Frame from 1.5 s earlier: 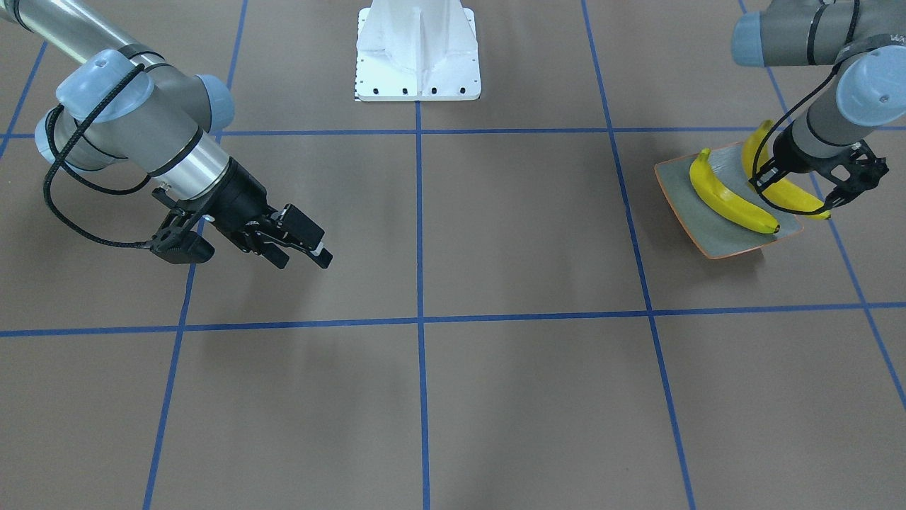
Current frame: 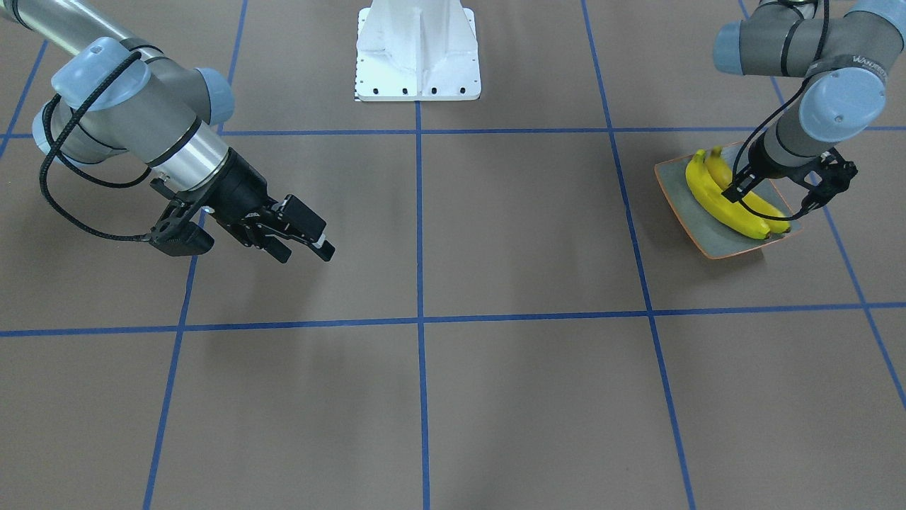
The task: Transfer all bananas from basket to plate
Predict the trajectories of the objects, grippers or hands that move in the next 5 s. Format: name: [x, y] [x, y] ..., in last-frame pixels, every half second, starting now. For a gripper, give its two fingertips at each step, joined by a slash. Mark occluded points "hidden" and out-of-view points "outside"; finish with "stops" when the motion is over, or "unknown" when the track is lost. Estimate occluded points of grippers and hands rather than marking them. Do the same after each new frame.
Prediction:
robot's left gripper: [753, 169]/[730, 191] [747, 160]/[712, 191] [705, 171]/[665, 197] [671, 178]/[628, 199] [661, 183]/[616, 202] [656, 186]/[611, 204] [648, 184]/[604, 202] stops
robot's right gripper: [328, 256]/[289, 258] [325, 257]/[285, 259] [266, 275]/[229, 273] [100, 285]/[62, 281] outside outside outside outside outside outside outside

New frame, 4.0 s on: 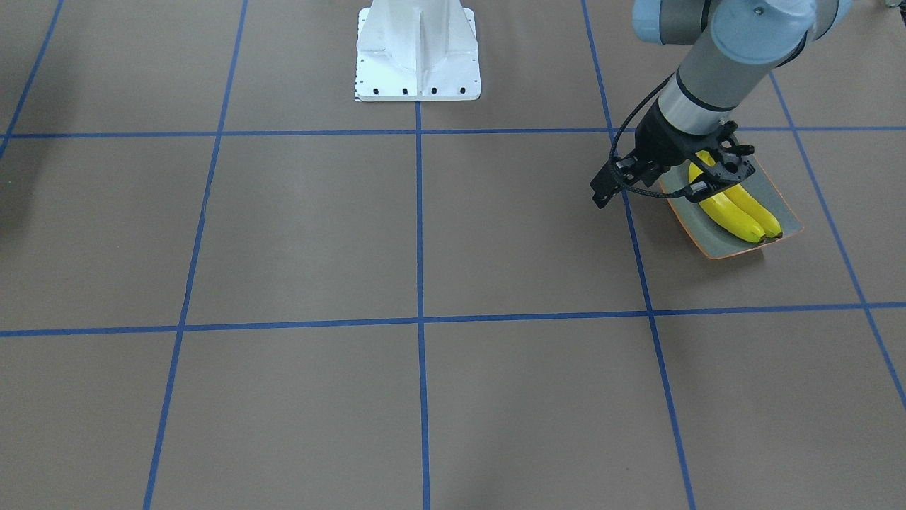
curved yellow banana: hidden hidden hidden hidden hidden hidden hidden hidden [202, 274] [304, 238] [395, 203]
robot's left gripper: [643, 184]/[600, 202] [643, 182]/[599, 201] [643, 182]/[599, 201] [644, 183]/[600, 202] [643, 183]/[599, 203] [639, 189]/[595, 206] [626, 217]/[583, 226] [618, 225]/[575, 228] [607, 224]/[566, 221] [570, 220]/[531, 204] [510, 186]/[473, 157]
robot's right gripper: outside outside outside outside outside outside outside [55, 299]/[27, 299] [210, 281]/[184, 285] [339, 240]/[316, 249] [406, 204]/[384, 217]

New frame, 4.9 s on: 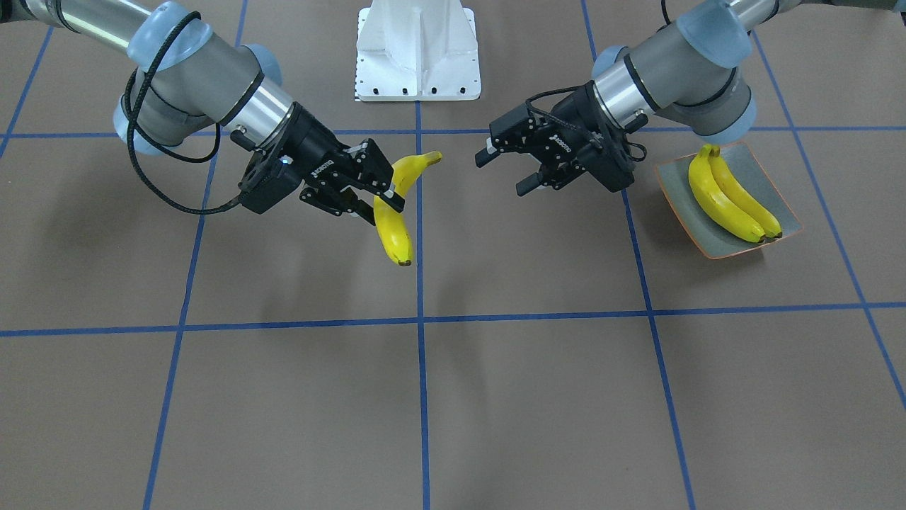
curved yellow banana: [392, 205] [414, 183] [432, 166] [439, 160] [444, 154] [447, 151] [448, 148] [448, 146] [479, 153] [572, 179] [665, 206]
robot's left gripper: [517, 191]/[479, 163] [484, 164]/[452, 126] [473, 156]/[442, 117] [468, 153]/[439, 113] [462, 150]/[433, 110] [456, 148]/[429, 110] [451, 145]/[428, 113] [441, 136]/[429, 118] [463, 147]/[451, 132] [573, 177]/[562, 173] [652, 201]/[643, 205]
robot's right gripper: [400, 208]/[378, 221] [426, 185]/[405, 199] [440, 162]/[420, 178] [447, 151]/[428, 169] [453, 144]/[433, 162] [454, 138]/[436, 156] [454, 136]/[436, 155] [452, 135]/[435, 153] [402, 123]/[373, 159] [321, 168]/[294, 195] [278, 204]/[250, 224]

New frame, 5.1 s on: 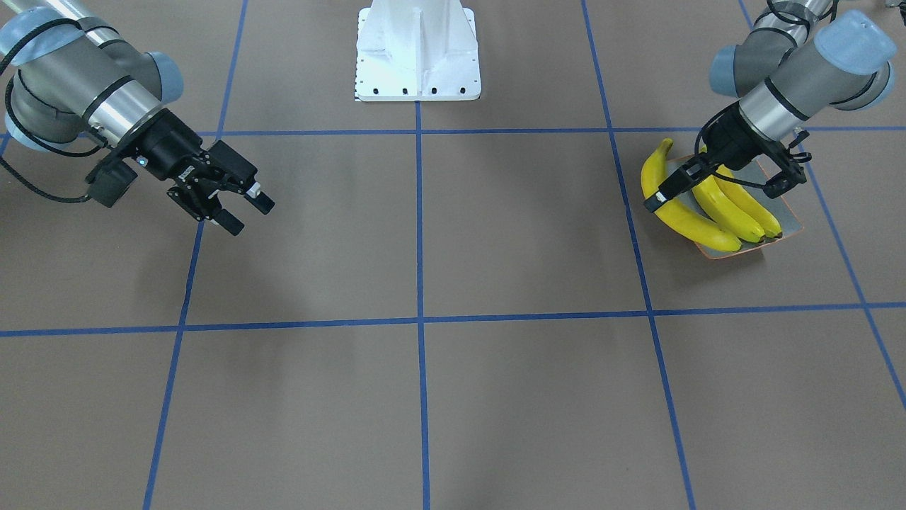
curved yellow banana: [678, 210] [689, 210] [701, 211] [712, 211] stops
robot's left gripper: [656, 203]/[647, 208] [675, 199]/[662, 205] [690, 196]/[676, 203] [697, 197]/[682, 204] [700, 197]/[685, 205] [712, 189]/[677, 204] [701, 188]/[663, 197] [683, 194]/[644, 199] [681, 201]/[640, 206] [678, 206]/[638, 211] [676, 207]/[636, 213]
robot's right gripper: [269, 212]/[241, 232] [222, 251]/[190, 267] [221, 253]/[189, 268] [223, 251]/[192, 267] [225, 251]/[194, 266] [225, 251]/[193, 267] [171, 269]/[140, 281] outside outside outside outside

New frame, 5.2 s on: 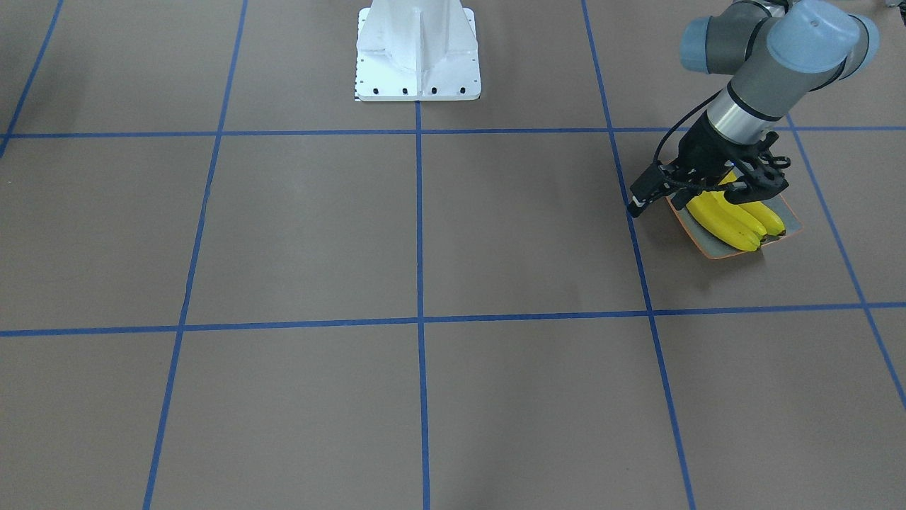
large bright yellow banana: hidden hidden hidden hidden hidden hidden hidden [266, 266] [300, 243] [356, 203] [413, 164]
robot's left gripper: [673, 207]/[633, 213] [669, 207]/[630, 213] [667, 205]/[628, 212] [663, 205]/[624, 212] [656, 208]/[615, 212] [639, 223]/[598, 228] [612, 239]/[571, 245] [585, 246]/[547, 251] [547, 232]/[513, 235] [508, 201]/[481, 196] [477, 171]/[452, 157]
robot's right gripper: outside outside outside outside outside outside [13, 334]/outside [222, 284]/[206, 283] [355, 205]/[339, 212] [418, 160]/[403, 172] [440, 142]/[425, 155]

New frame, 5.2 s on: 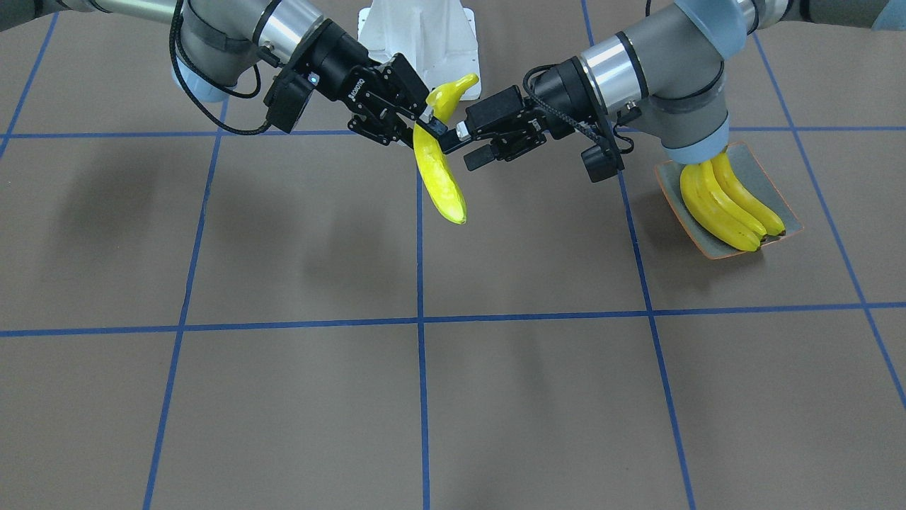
large bright yellow banana: [436, 147] [438, 144] [441, 142] [444, 141] [450, 143] [556, 165] [672, 183] [711, 185] [748, 188] [785, 191] [792, 178]
robot's left gripper: [467, 165]/[443, 148] [454, 162]/[431, 143] [449, 165]/[427, 148] [437, 162]/[426, 154] [446, 167]/[435, 159] [528, 191]/[517, 186] [668, 202]/[659, 200] [740, 196]/[728, 196] [779, 201]/[765, 202] [790, 202]/[774, 207] [797, 188]/[781, 196]
robot's right gripper: [442, 137]/[428, 152] [448, 130]/[434, 144] [449, 129]/[436, 143] [449, 128]/[435, 143] [440, 102]/[413, 138] [365, 154]/[342, 182] [282, 217]/[251, 235] [201, 242]/[159, 255] [171, 251]/[126, 262] [148, 259]/[98, 269] [131, 264]/[79, 273]

